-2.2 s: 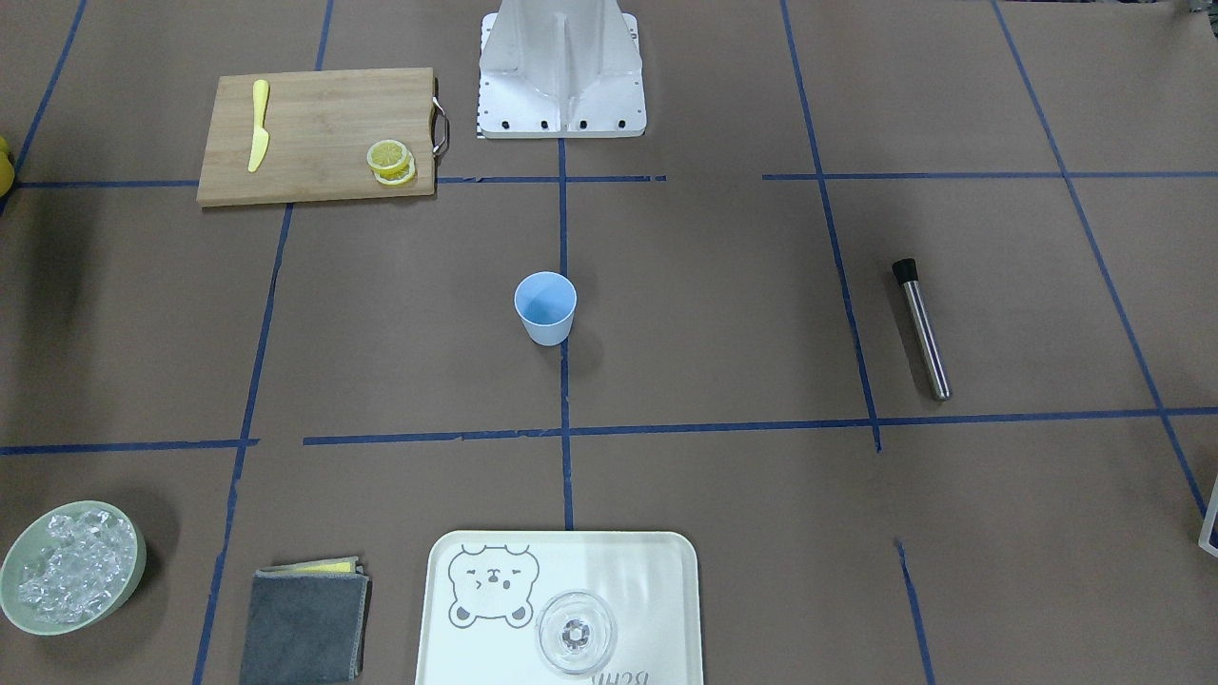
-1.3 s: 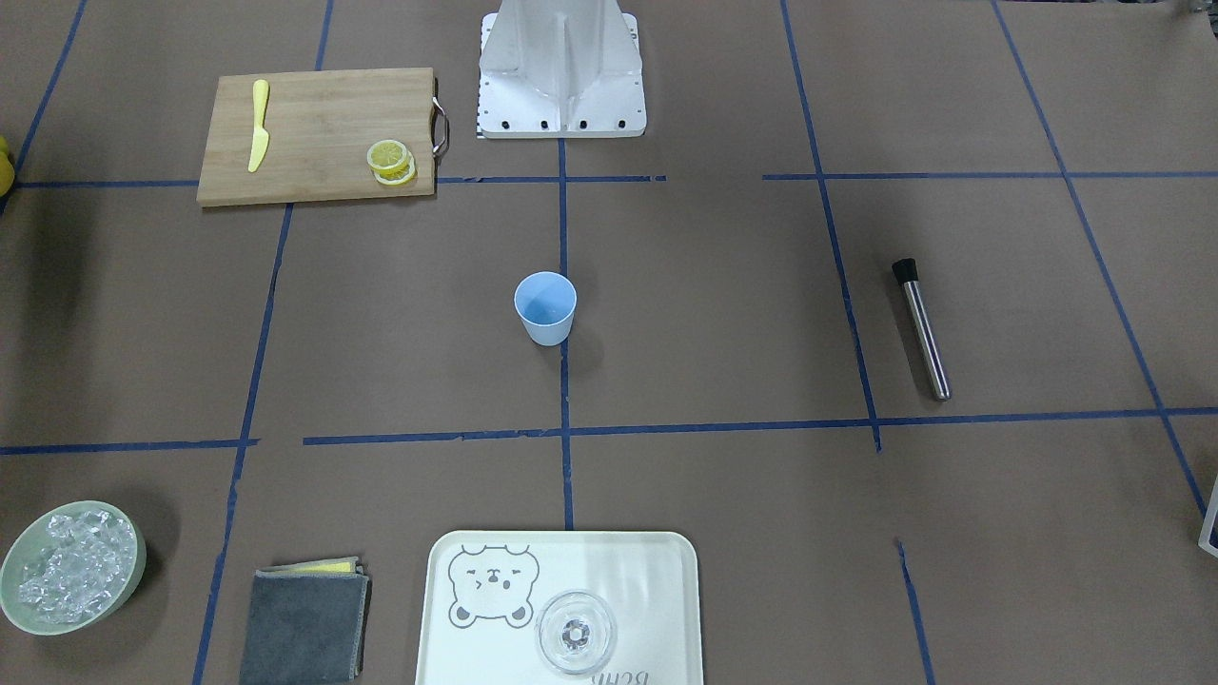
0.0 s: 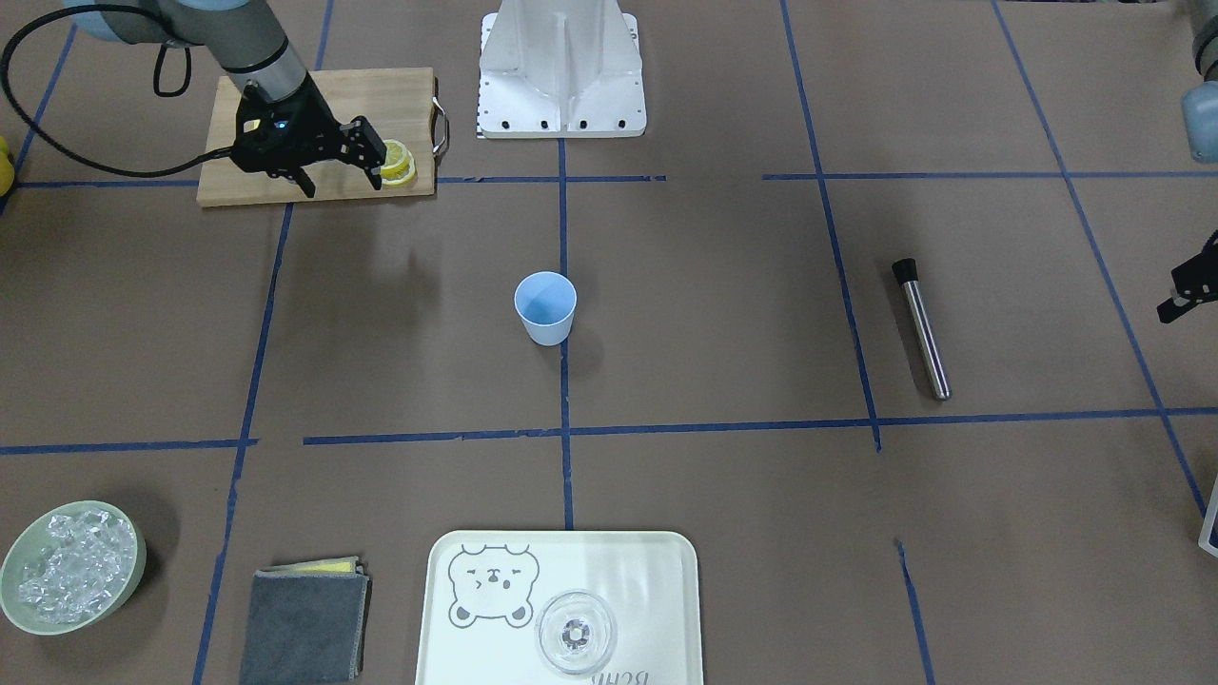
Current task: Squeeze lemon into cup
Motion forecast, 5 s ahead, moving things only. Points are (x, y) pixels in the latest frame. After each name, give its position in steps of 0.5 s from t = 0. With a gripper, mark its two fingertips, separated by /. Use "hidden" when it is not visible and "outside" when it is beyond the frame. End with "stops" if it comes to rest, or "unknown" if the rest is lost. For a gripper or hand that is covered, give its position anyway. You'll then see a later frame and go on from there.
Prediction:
yellow lemon slice: (388, 156) (388, 156) (388, 156) (388, 156) (384, 154) (379, 151) (374, 149) (402, 160) (437, 173) (479, 218) (522, 268)
yellow lemon slice: (392, 164) (392, 164) (392, 164) (392, 164) (399, 168) (406, 172) (414, 176) stops
robot's left gripper: outside/(1163, 320) outside/(1162, 320) outside/(1162, 317) outside/(1163, 317) outside/(1162, 317) outside/(1162, 317) outside/(1150, 309) outside/(1149, 307) outside/(1149, 306) outside/(1149, 306) (1209, 326)/(1140, 300)
robot's right gripper: (373, 189)/(312, 196) (404, 150)/(346, 158) (403, 147)/(345, 153) (414, 147)/(357, 154) (412, 156)/(357, 162) (402, 165)/(363, 169) (393, 165)/(366, 168) (389, 171)/(364, 173) (449, 186)/(422, 187) (512, 247)/(483, 246) (553, 301)/(525, 299)

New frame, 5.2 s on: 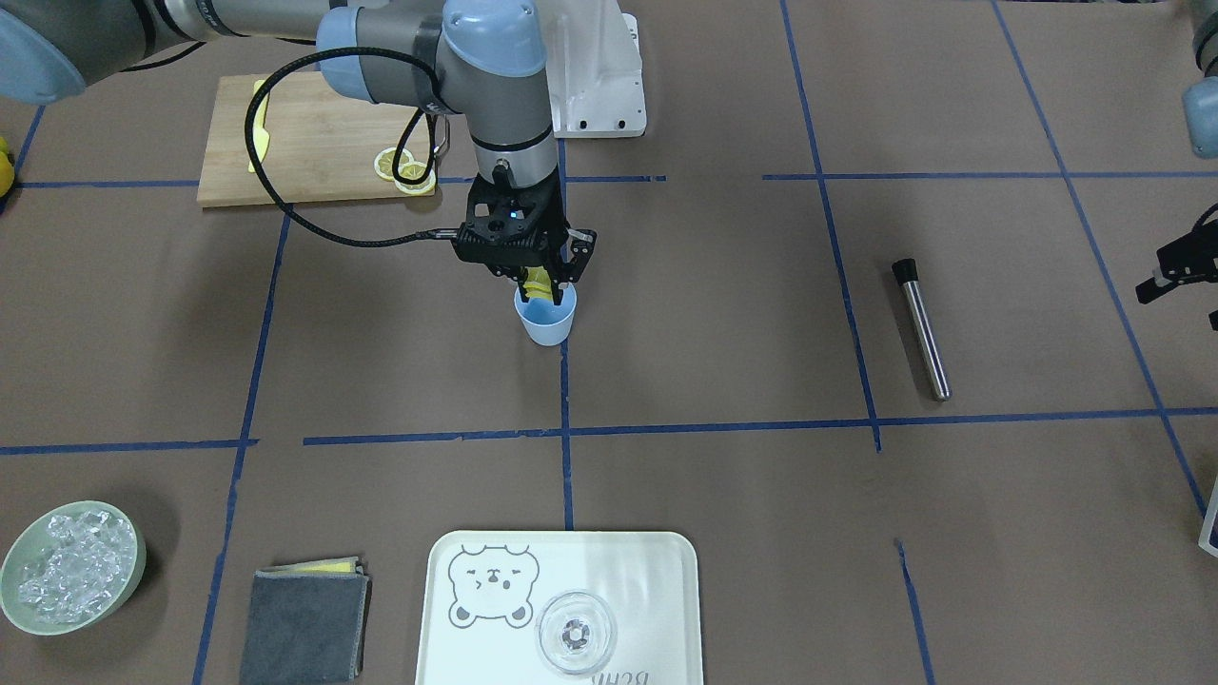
yellow lemon slice: (539, 287) (544, 297) (546, 312) stops
steel muddler with black tip: (921, 329) (921, 329) (921, 329) (921, 329) (921, 329) (921, 329) (882, 326) (842, 322) (801, 318) (730, 305) (655, 290)
robot's left gripper: (1206, 325)/(1138, 298) (1205, 324)/(1137, 297) (1204, 324)/(1137, 297) (1146, 330)/(1080, 317) (997, 342)/(935, 343) (956, 348)/(899, 349) (930, 350)/(902, 349) (906, 341)/(886, 338) (792, 339)/(769, 333) (635, 303)/(611, 293) (586, 283)/(560, 273)
robot's right gripper: (556, 305)/(529, 302) (560, 306)/(516, 302) (562, 299)/(511, 294) (476, 272)/(404, 268) (351, 282)/(274, 283) (334, 284)/(256, 285) (335, 284)/(257, 284) (334, 282)/(257, 283) (320, 286)/(241, 286) (278, 299)/(196, 297) (237, 306)/(152, 305)

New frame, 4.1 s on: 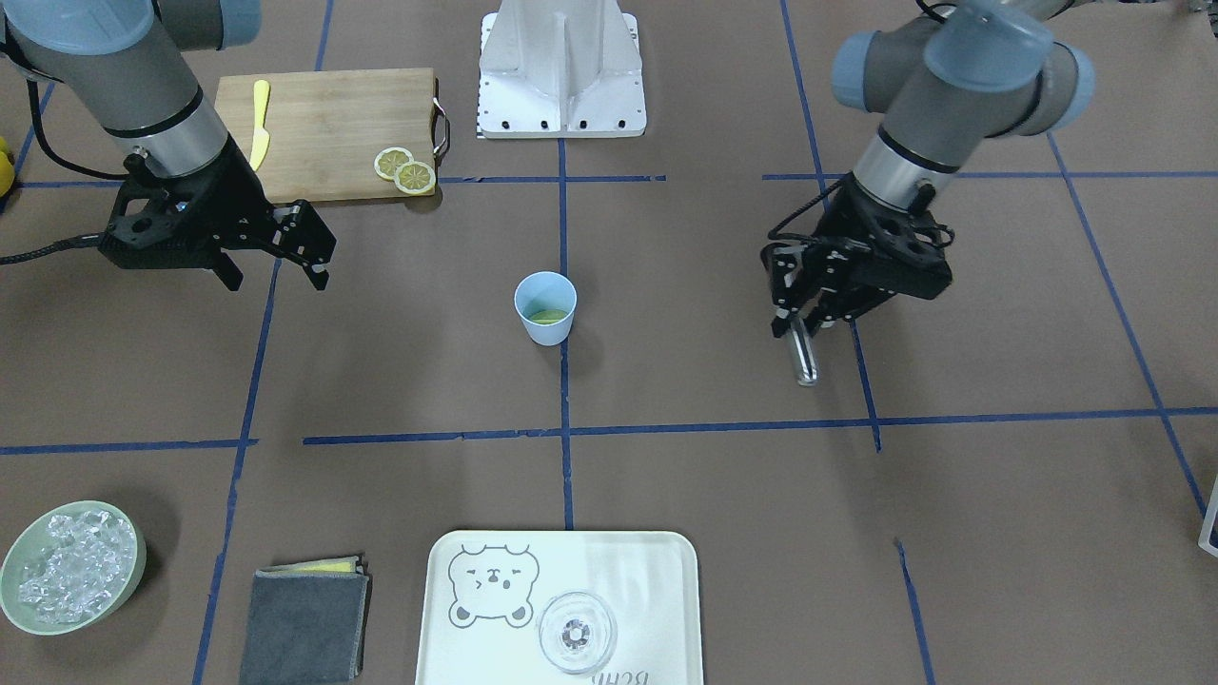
steel muddler with black tip: (795, 318) (720, 303) (645, 288) (570, 273) (554, 281) (544, 290) (541, 294) (542, 294) (548, 291) (588, 267) (628, 242)
robot's left gripper: (770, 336)/(747, 330) (621, 297)/(596, 286) (585, 282)/(558, 273) (572, 288)/(546, 282) (554, 297)/(529, 291) (544, 302)/(520, 296) (550, 314)/(527, 309) (552, 314)/(529, 309) (547, 303)/(524, 298) (528, 247)/(504, 239) (624, 246)/(598, 238)
robot's right gripper: (317, 288)/(238, 287) (269, 301)/(187, 299) (236, 307)/(151, 306) stops

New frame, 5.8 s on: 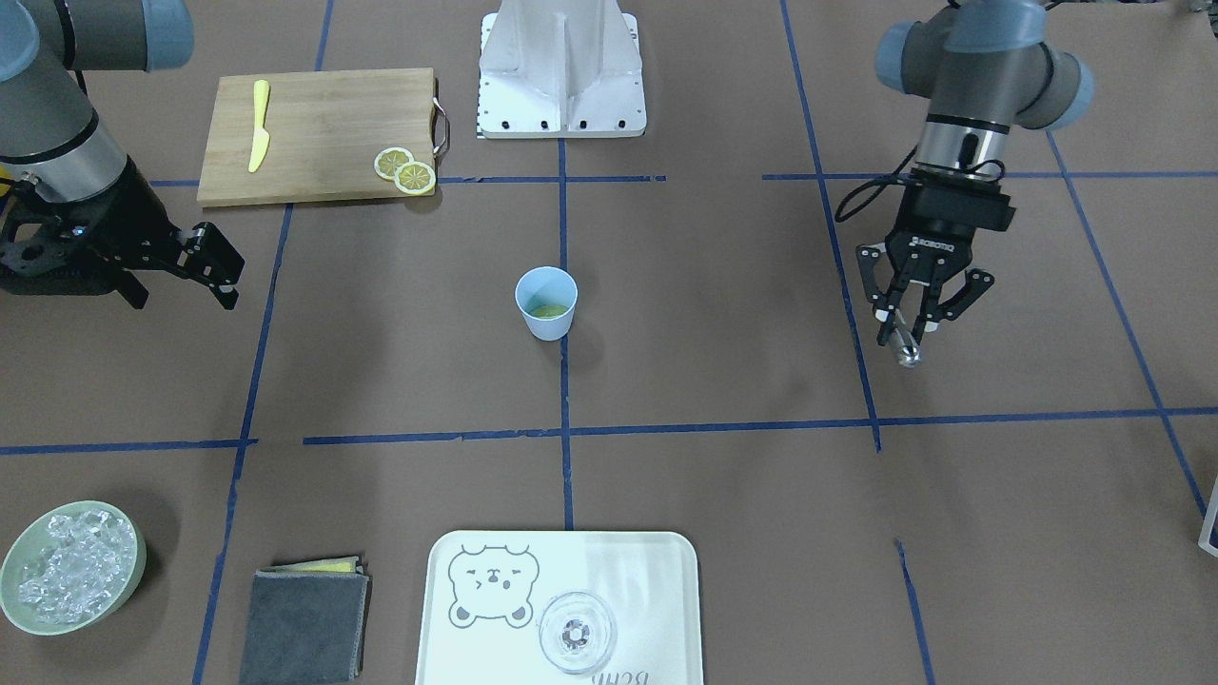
steel muddler with black tip: (900, 335) (915, 327) (929, 318) (935, 316) (931, 321) stops
robot's left gripper: (899, 352)/(874, 346) (973, 315)/(952, 311) (951, 323)/(932, 323) (945, 339)/(927, 340) (944, 341)/(926, 341) (951, 339)/(915, 339) (1025, 337)/(957, 331) outside/(1176, 320) outside outside outside
robot's right gripper: (231, 303)/(148, 302) (219, 303)/(135, 303) (213, 302)/(128, 302) (213, 302)/(129, 302) (215, 300)/(131, 300) (218, 298)/(134, 299) (168, 315)/(81, 317) outside outside outside outside

